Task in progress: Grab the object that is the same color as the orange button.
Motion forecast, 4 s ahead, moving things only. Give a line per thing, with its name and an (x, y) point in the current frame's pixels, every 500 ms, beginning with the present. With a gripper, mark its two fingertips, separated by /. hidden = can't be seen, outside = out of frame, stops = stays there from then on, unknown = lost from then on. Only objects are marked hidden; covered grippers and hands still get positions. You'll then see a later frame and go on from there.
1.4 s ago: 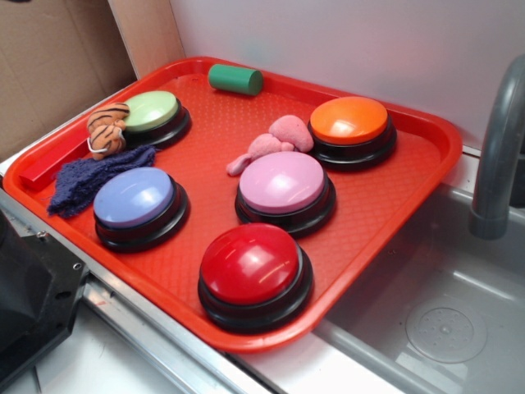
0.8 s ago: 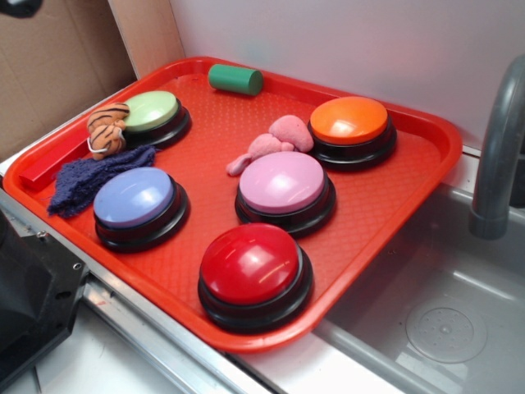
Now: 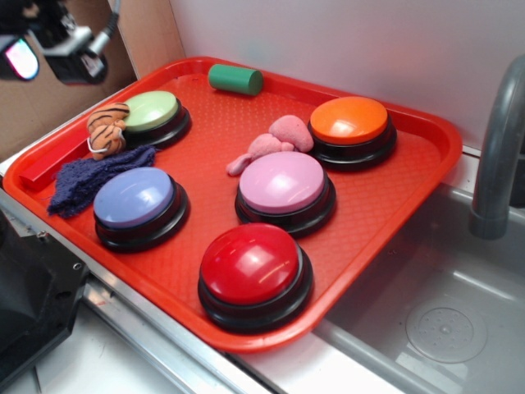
orange striped plush tiger: (107, 130) (107, 130) (107, 130) (107, 130) (107, 130) (106, 130) (111, 126) (137, 98) (160, 89)
robot's right gripper: (38, 78)/(93, 80) (50, 113)/(108, 110) (52, 127)/(110, 124) (65, 133)/(121, 128) (83, 150)/(137, 147) (93, 151)/(134, 148) (105, 142)/(136, 143) (122, 112)/(151, 119) (154, 116)/(175, 128)

